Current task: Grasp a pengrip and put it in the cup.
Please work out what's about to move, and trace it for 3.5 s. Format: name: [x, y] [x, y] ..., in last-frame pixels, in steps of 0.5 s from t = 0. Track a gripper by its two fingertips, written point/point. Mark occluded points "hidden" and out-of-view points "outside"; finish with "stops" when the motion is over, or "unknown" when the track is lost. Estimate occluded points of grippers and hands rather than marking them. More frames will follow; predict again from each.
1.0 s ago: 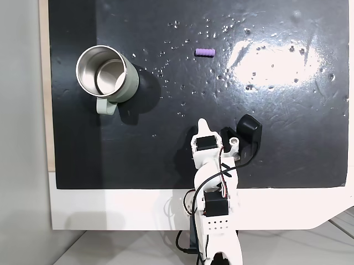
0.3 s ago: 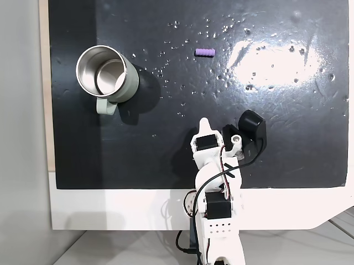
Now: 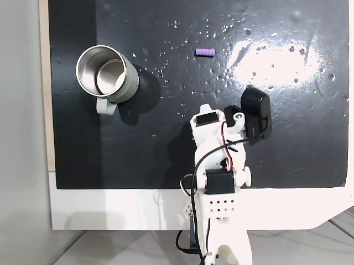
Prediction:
gripper: [209, 106]/[209, 106] [209, 83]/[209, 83] [204, 67]/[203, 55] [204, 61]/[204, 46] [209, 61]/[208, 46] [210, 61]/[210, 60] [186, 45]/[186, 44] [127, 61]/[127, 60]

